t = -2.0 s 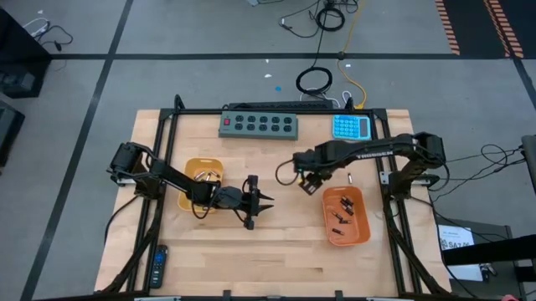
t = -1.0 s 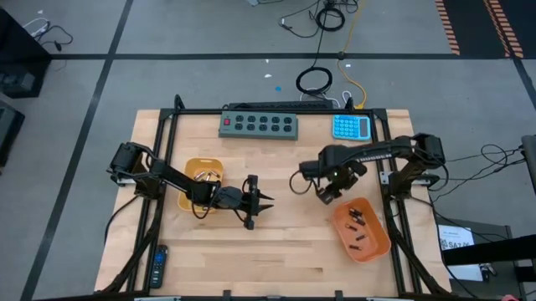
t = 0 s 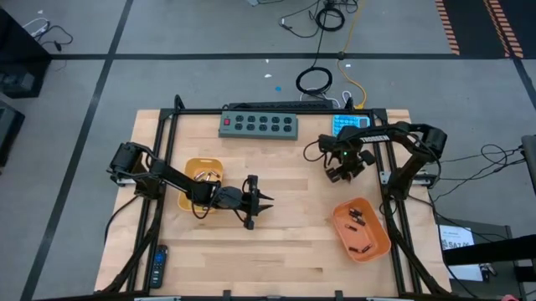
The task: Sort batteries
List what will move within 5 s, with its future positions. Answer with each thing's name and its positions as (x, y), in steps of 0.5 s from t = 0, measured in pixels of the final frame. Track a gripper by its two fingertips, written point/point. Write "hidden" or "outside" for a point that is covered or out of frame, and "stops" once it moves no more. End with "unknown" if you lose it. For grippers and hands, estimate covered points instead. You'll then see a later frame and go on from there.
robot's left gripper: (274, 199)/(274, 206) (274, 200)/(274, 206) (273, 200)/(273, 206) (269, 198)/(270, 204) (261, 183)/(262, 189) stops
robot's right gripper: (347, 181)/(353, 178) (348, 177)/(348, 177) (340, 184)/(340, 184) (357, 215)/(358, 214) (359, 217)/(362, 214) (360, 214)/(364, 210) (348, 224)/(352, 220) (353, 218)/(357, 214) (354, 217)/(357, 213) (353, 221)/(355, 217) (351, 222)/(351, 222)

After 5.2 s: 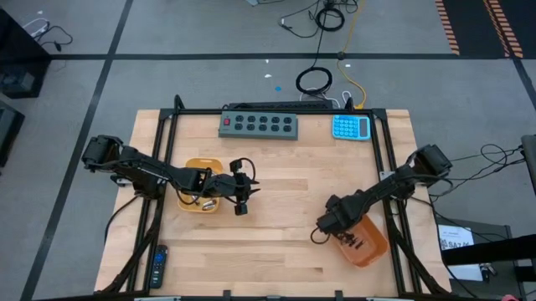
orange tray: (357, 236) (349, 219) stops
silver battery: hidden hidden hidden (292, 188) (272, 184) (268, 181) (266, 180) (265, 180) hidden hidden hidden
robot's left gripper: (260, 182)/(260, 189) (259, 183)/(260, 189) (263, 184)/(263, 191) (271, 186)/(271, 193) (271, 179)/(272, 184) (272, 175)/(273, 180) (272, 178)/(272, 180) (256, 180)/(257, 182) (214, 182)/(215, 183) (210, 181)/(214, 185) (231, 180)/(233, 192)
robot's right gripper: (348, 217)/(348, 217) (340, 201)/(340, 201) (330, 203)/(330, 203) (288, 190)/(288, 190) (275, 185)/(275, 185) (271, 181)/(271, 181) (271, 183)/(271, 180) (277, 186)/(280, 178) stops

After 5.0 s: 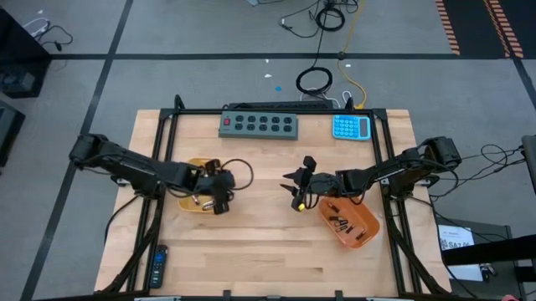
robot's left gripper: (231, 180)/(233, 192) (231, 188)/(231, 204) (224, 184)/(226, 199) (228, 188)/(229, 201) (236, 187)/(236, 200) (238, 189)/(238, 202) (241, 190)/(241, 201) (237, 191)/(238, 201) (200, 186)/(203, 196) (194, 188)/(197, 197) (197, 183)/(201, 197)

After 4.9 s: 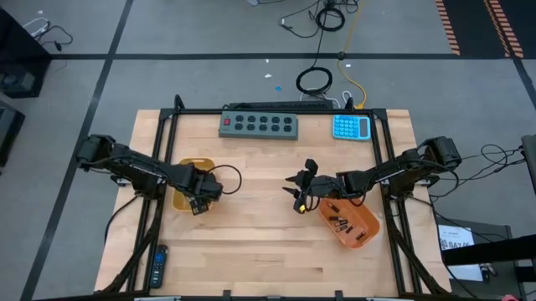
robot's left gripper: (195, 183)/(200, 198) (208, 179)/(212, 193) (216, 169)/(220, 182) (211, 162)/(214, 170) (209, 167)/(210, 170) (208, 179)/(208, 180) (205, 200)/(204, 202) (205, 198)/(205, 200) stops
robot's right gripper: (283, 187)/(285, 180) (292, 180)/(294, 173) (310, 160)/(311, 158) (326, 146)/(326, 146) (336, 138)/(336, 138) (347, 137)/(347, 137) (342, 163)/(342, 163) (339, 155)/(339, 155) stops

